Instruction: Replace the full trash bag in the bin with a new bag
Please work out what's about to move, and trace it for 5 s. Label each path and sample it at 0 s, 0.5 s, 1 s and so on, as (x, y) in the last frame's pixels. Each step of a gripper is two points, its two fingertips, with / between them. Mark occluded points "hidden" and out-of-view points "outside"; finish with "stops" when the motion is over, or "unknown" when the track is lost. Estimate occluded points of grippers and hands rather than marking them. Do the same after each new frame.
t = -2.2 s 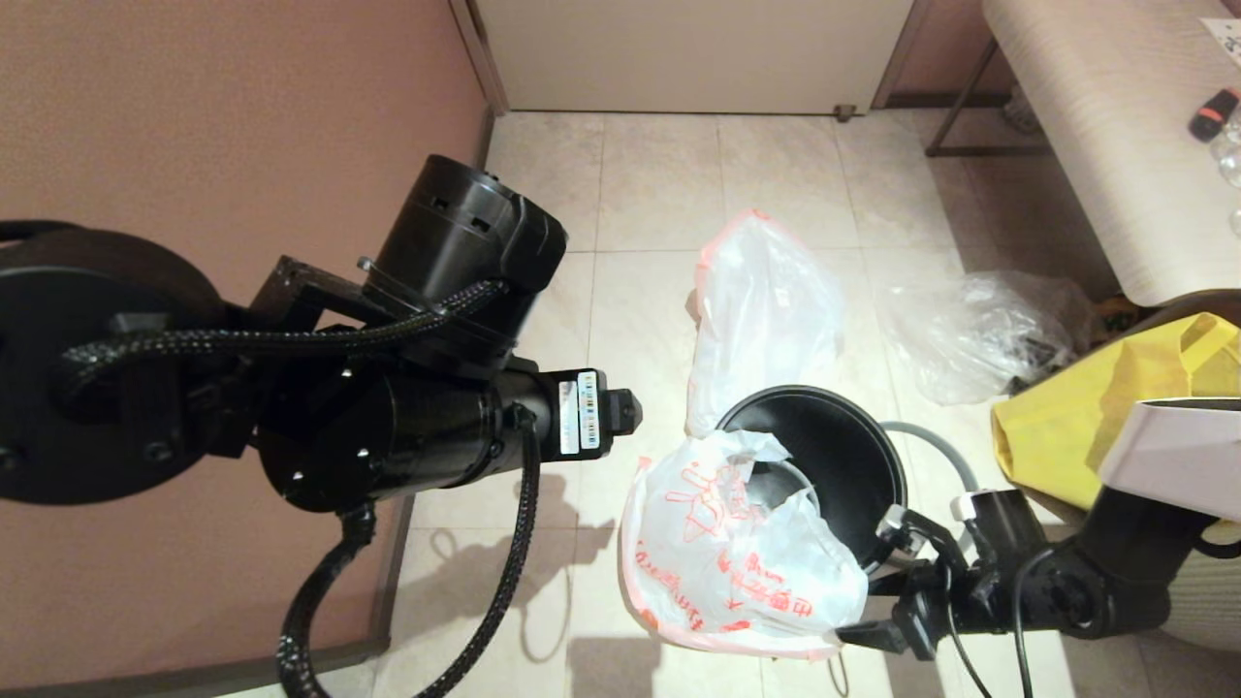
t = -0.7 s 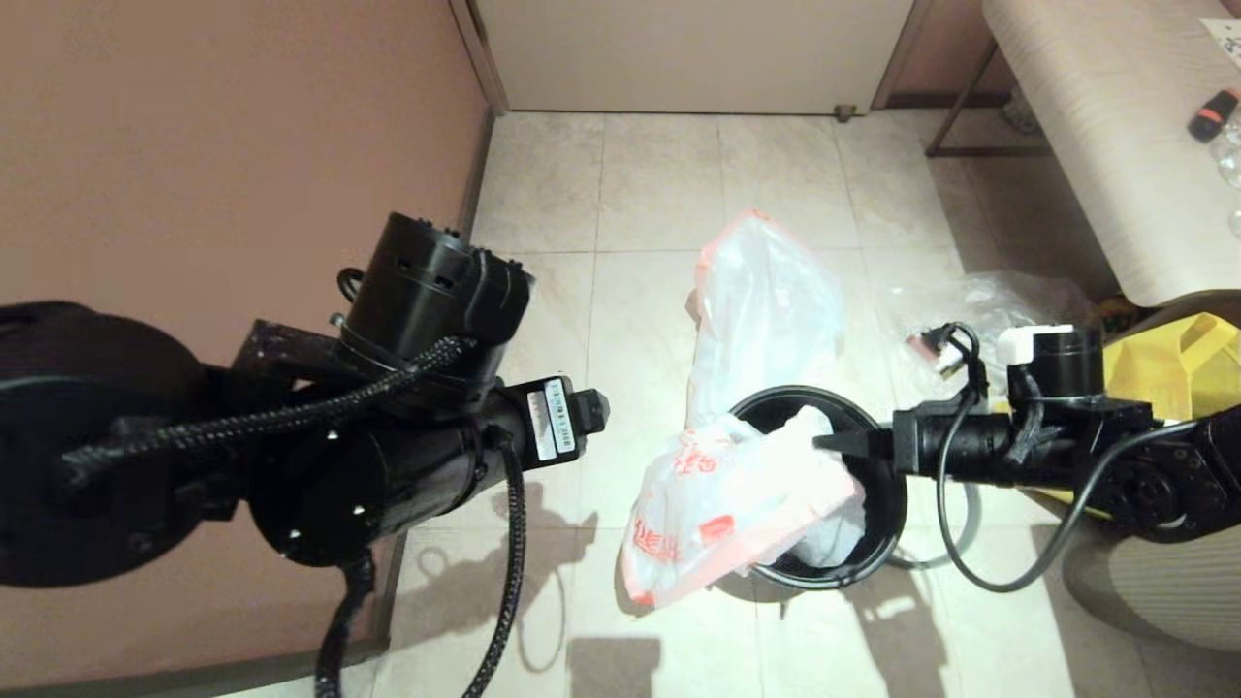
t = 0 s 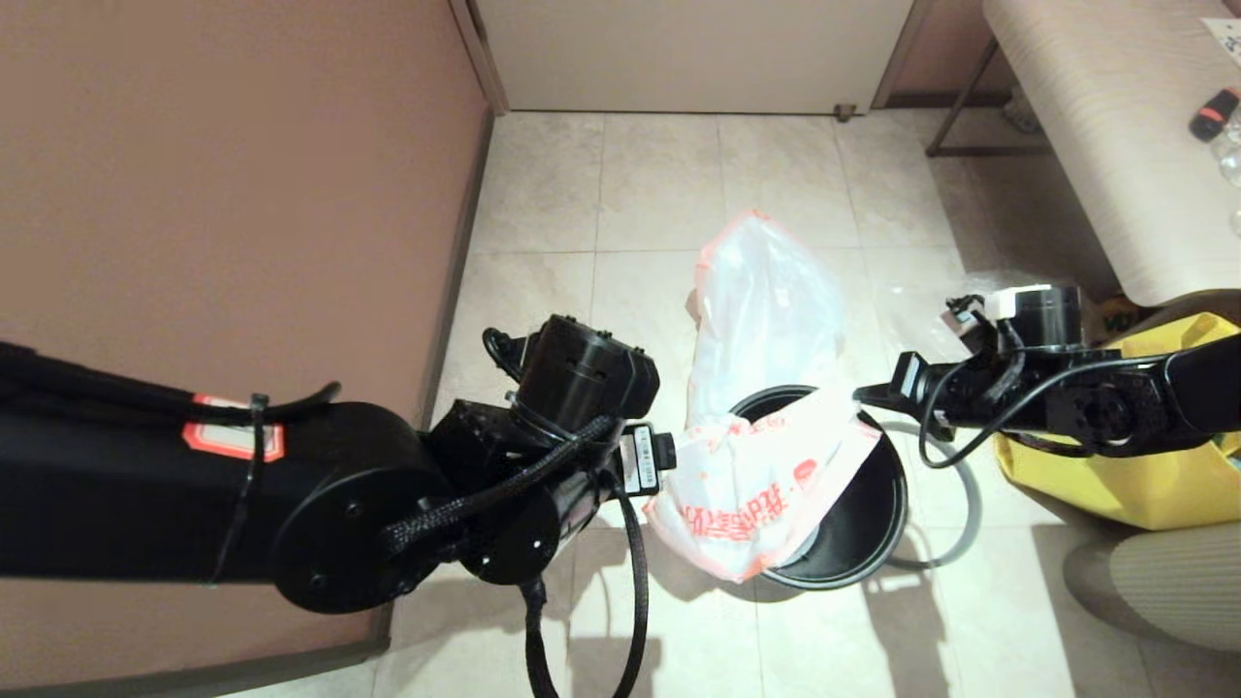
white plastic bag with red print: (760, 485) (762, 482) (760, 481) (762, 474) (761, 471) (761, 470) (768, 472) (775, 473) (774, 471) (767, 456) (761, 440)
robot's left gripper: (556, 448)/(663, 439) (574, 492)/(671, 533) (614, 470)/(672, 547) (648, 496)/(701, 582) (663, 496)/(715, 579) (671, 474)/(698, 508) (704, 452)/(706, 453) (717, 446)/(718, 447) (722, 402)/(723, 402) (721, 370)/(722, 370) (706, 346)/(708, 346)
robot's right gripper: (856, 393)/(857, 394) (852, 388)/(853, 389) (837, 380)/(838, 381) (825, 363)/(826, 365) (819, 360)/(820, 361) (818, 364)/(818, 365) (832, 393)/(833, 394) (844, 381)/(873, 407) (884, 448)/(949, 496) (836, 462)/(905, 518) (793, 460)/(864, 514)

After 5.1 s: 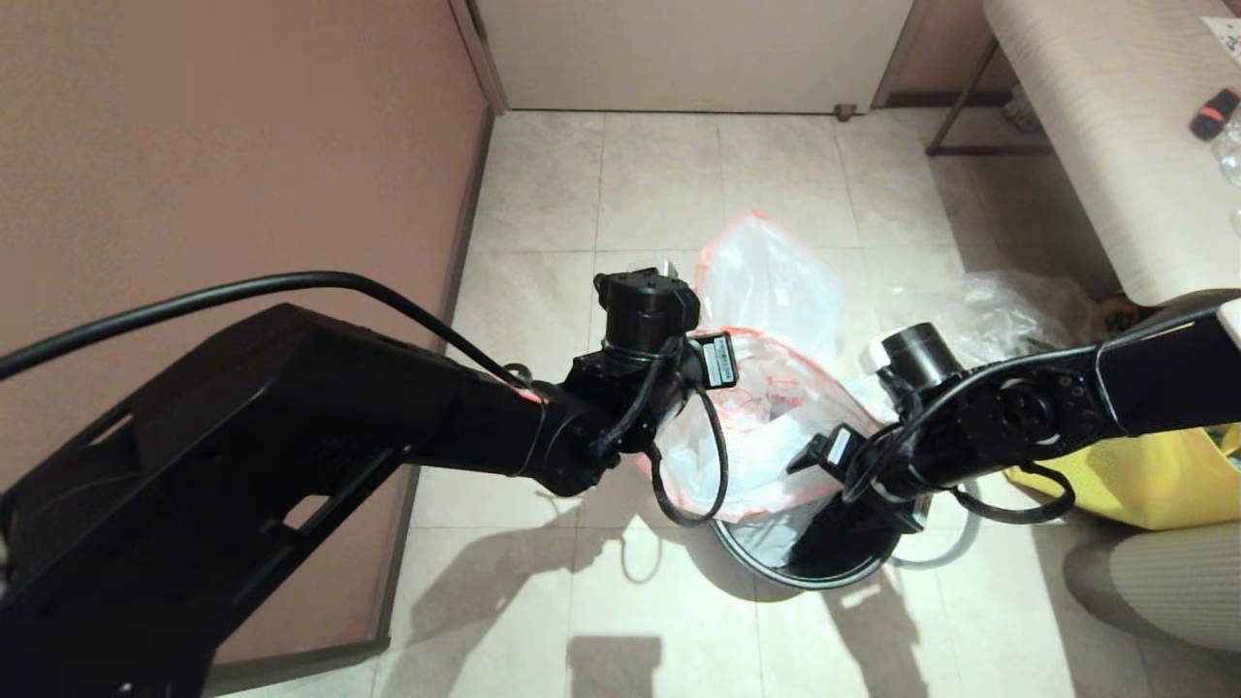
white plastic bag with red print: (760, 438) (757, 435) (755, 433) (761, 436) (803, 465) (804, 471) (805, 477) (806, 482) (803, 463) (800, 444) (801, 440)
black trash bin: (807, 489) (807, 489) (807, 489) (807, 489) (807, 489) (807, 482) (807, 475) (806, 468) (802, 455) (798, 441) (797, 436)
robot's left gripper: (704, 344)/(706, 344) (693, 336)/(694, 335) (692, 337)/(693, 336) (690, 340)/(691, 340) (694, 366)/(695, 366) (704, 437)/(705, 437) (668, 470)/(670, 470) (677, 446)/(678, 446) (681, 431)/(682, 431) (675, 411)/(676, 411) (660, 410)/(688, 413)
robot's right gripper: (790, 466)/(862, 520) (785, 466)/(842, 509) (813, 480)/(814, 481) (820, 483)/(821, 484) (921, 540)/(923, 541) (926, 583)/(927, 584) (937, 589)/(939, 589) (915, 536)/(917, 537) (912, 479)/(913, 480) (914, 450)/(915, 451) (903, 444)/(926, 458)

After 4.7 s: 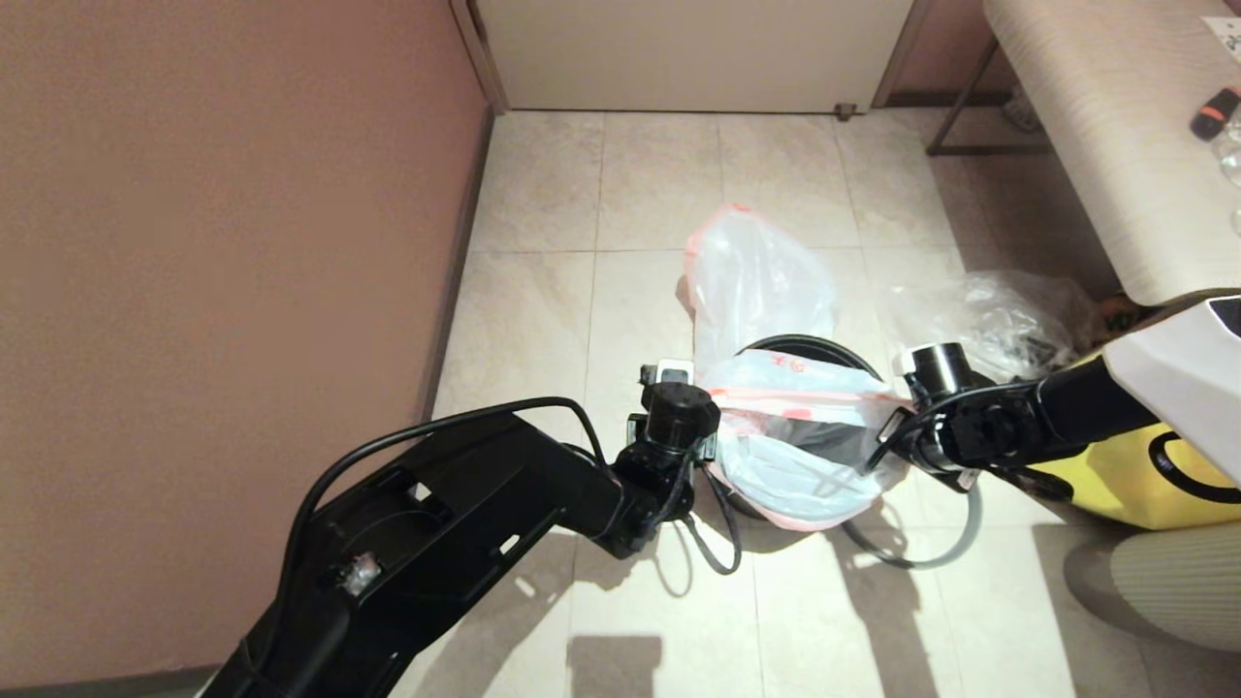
white plastic bag with red print: (799, 438) (802, 441) (802, 443) (803, 444) (805, 444) (807, 445) (810, 464) (816, 499) stops
black trash bin: (797, 436) (797, 436) (799, 437) (801, 438) (801, 438) (801, 438) (809, 453) (820, 482) stops
gray bin ring: (906, 494) (906, 494) (906, 494) (906, 494) (906, 494) (906, 494) (912, 497) (931, 505) (946, 514) stops
robot's left gripper: (674, 412)/(676, 412) (650, 407)/(691, 412) (645, 429)/(711, 446) (680, 429)/(684, 430) (717, 448)/(725, 448) (696, 494)/(751, 488) (700, 491)/(748, 485) (718, 490)/(726, 489) (716, 482)/(724, 480) stops
robot's right gripper: (912, 449)/(914, 450) (901, 449)/(939, 471) (881, 485)/(954, 521) (894, 485)/(924, 501) (930, 479)/(932, 480) (929, 472)/(931, 473) (933, 467)/(935, 468) (921, 469)/(923, 470) (900, 502)/(902, 503) (903, 587)/(905, 588) (891, 586)/(893, 586)

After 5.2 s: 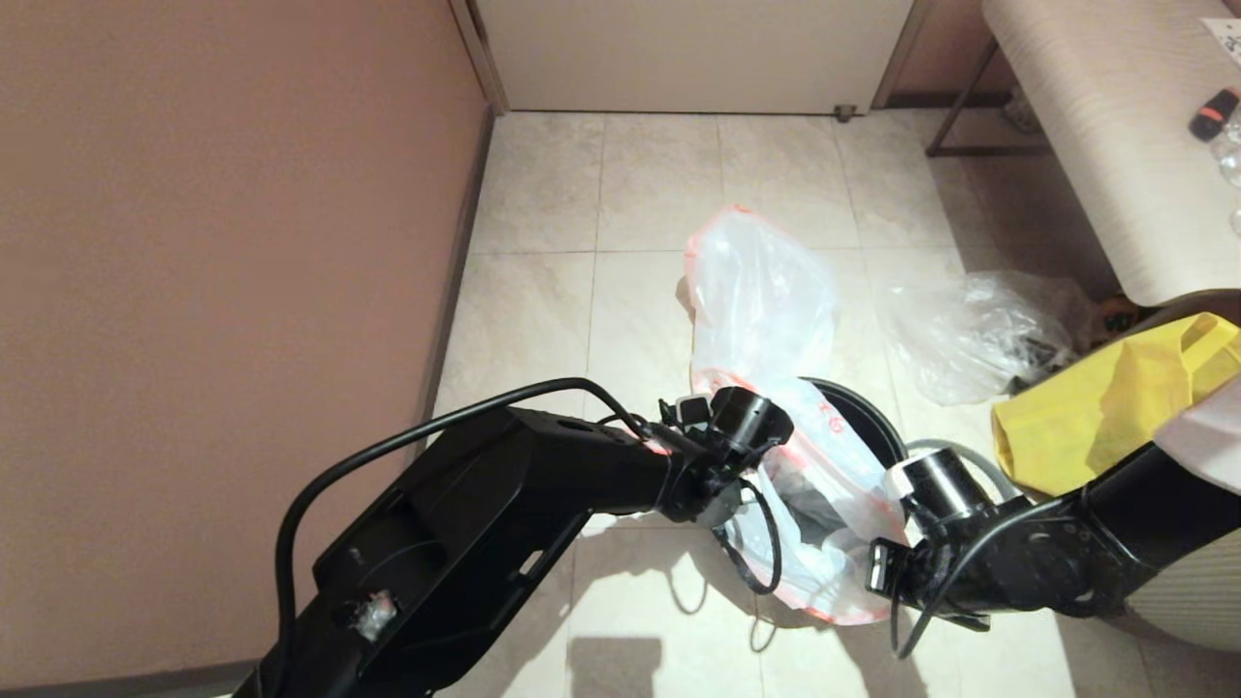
white plastic bag with red print: (807, 498) (801, 482) (801, 475) (809, 485) (824, 500) (836, 506) (835, 508) (834, 510) (841, 507) (849, 504) (852, 510)
black trash bin: (812, 483) (809, 477) (806, 473) (814, 483) (822, 498) (830, 504) (830, 504) (828, 506) (832, 506) stops
robot's left gripper: (707, 483)/(714, 482) (708, 483)/(715, 482) (712, 486)/(719, 485) (717, 492)/(725, 491) (725, 504)/(733, 503) (728, 508)/(736, 507) (729, 508)/(737, 508) (735, 507)/(743, 506) (741, 505)/(749, 504) (747, 507)/(756, 507) (753, 511)/(762, 510)
robot's right gripper: (890, 584)/(892, 585) (894, 544)/(896, 544) (911, 498)/(913, 499) (931, 477)/(932, 478) (929, 443)/(930, 444) (936, 469)/(937, 470) (869, 491)/(871, 492) (871, 474)/(872, 474) (879, 444)/(881, 444) (894, 416)/(896, 416) (898, 417)/(900, 418)

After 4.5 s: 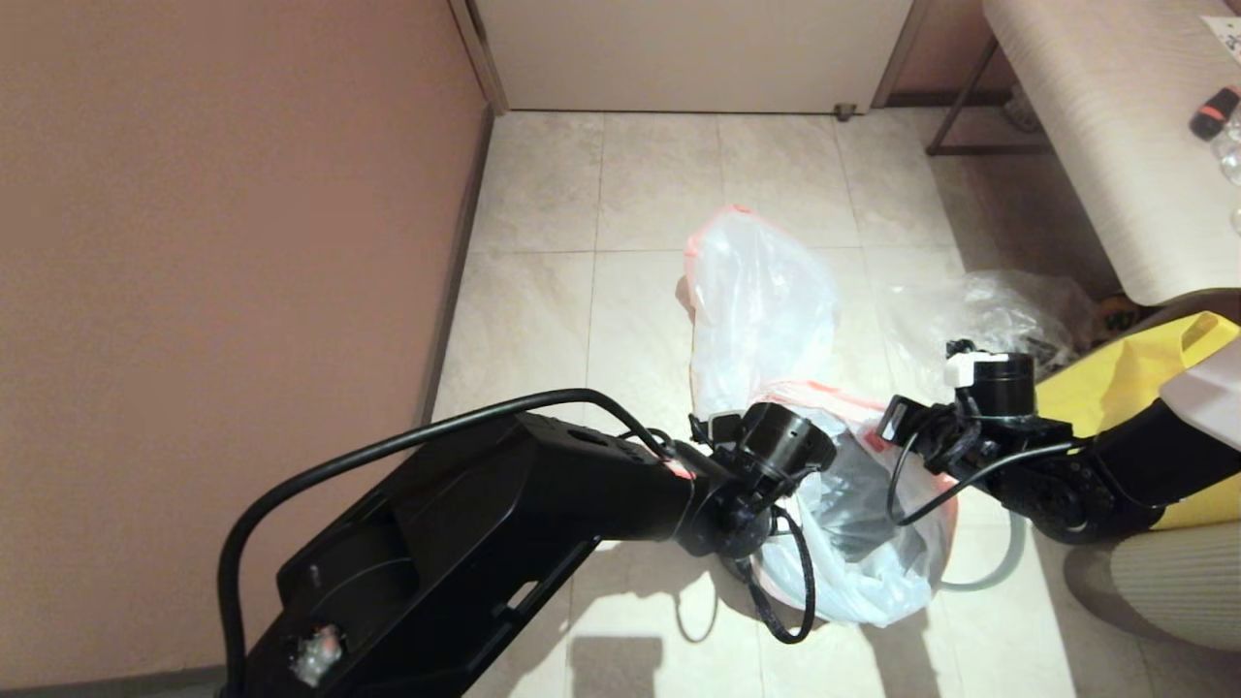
white plastic bag with red print: (849, 504) (852, 510) (855, 517) (853, 525) (854, 513) (833, 487) (805, 459) (782, 455) (765, 466) (747, 477) (730, 482)
black trash bin: (836, 506) (838, 512) (841, 519) (840, 527) (841, 517) (821, 492) (795, 467) (775, 463) (759, 472) (742, 482) (726, 486)
robot's left gripper: (747, 508)/(756, 507) (754, 511)/(763, 510) (757, 510)/(765, 509) (755, 507)/(764, 506) (756, 501)/(764, 500) (748, 490)/(756, 489) (693, 447)/(701, 446) (705, 446)/(713, 445) (684, 460)/(731, 458) (652, 505)/(717, 522) (643, 489)/(719, 506)
robot's right gripper: (895, 415)/(896, 416) (899, 418)/(900, 419) (902, 432)/(903, 432) (891, 453)/(892, 453) (905, 423)/(906, 424) (929, 409)/(930, 410) (928, 404)/(929, 405) (920, 407)/(921, 407) stops

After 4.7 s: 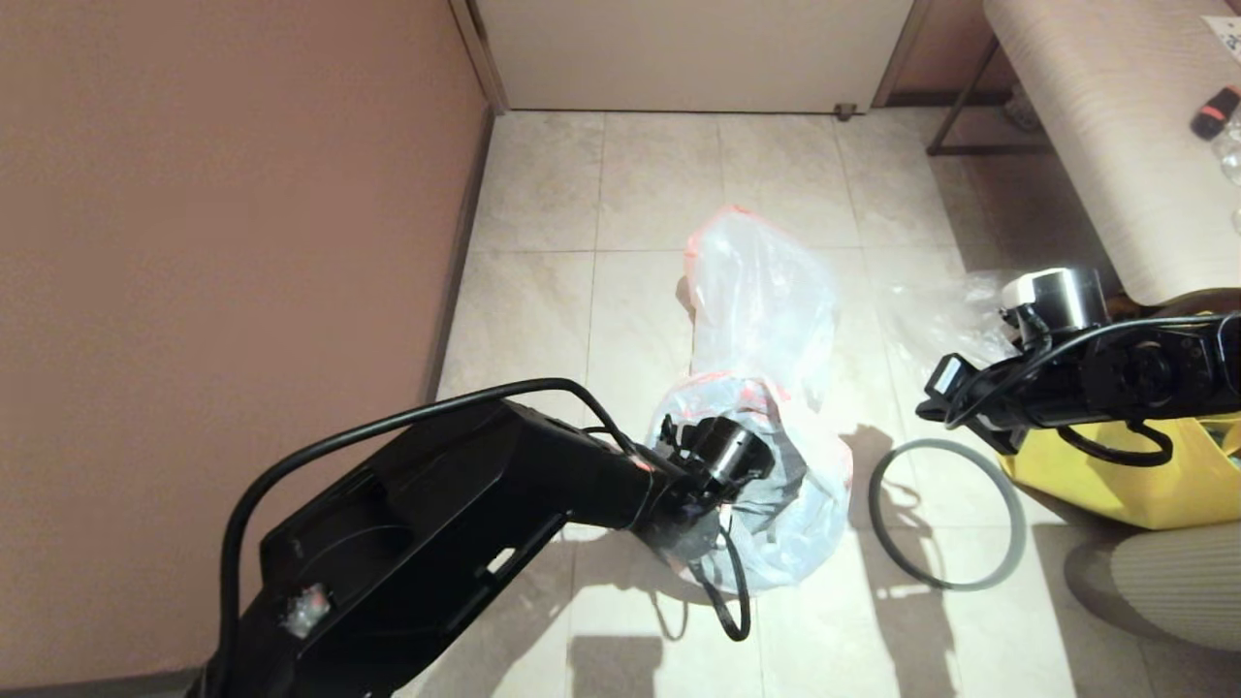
white plastic bag with red print: (741, 481) (724, 483) (707, 485) (696, 487) (695, 490) (693, 489) (692, 490) (698, 499) (711, 512) (724, 518) (730, 520)
black trash bin: (737, 485) (721, 487) (705, 489) (694, 491) (693, 492) (692, 493) (692, 493) (697, 502) (709, 516) (722, 522) (728, 524)
robot's left gripper: (645, 504)/(713, 520) (634, 491)/(713, 512) (611, 497)/(686, 525) (629, 422)/(630, 423) (579, 352)/(581, 352) (567, 333)/(569, 333) (552, 312)/(554, 312) (548, 305)/(550, 305) (559, 298)/(561, 297) (559, 298)/(562, 298) (568, 306)/(570, 306)
robot's right gripper: (920, 408)/(921, 409) (920, 410)/(921, 411) (914, 413)/(916, 414) (803, 404)/(805, 405) (706, 457)/(708, 457) (658, 489)/(659, 488) (685, 515)/(686, 514) (704, 525)/(704, 524) (713, 534)/(714, 533) (756, 558)/(757, 557) (745, 536)/(746, 535)

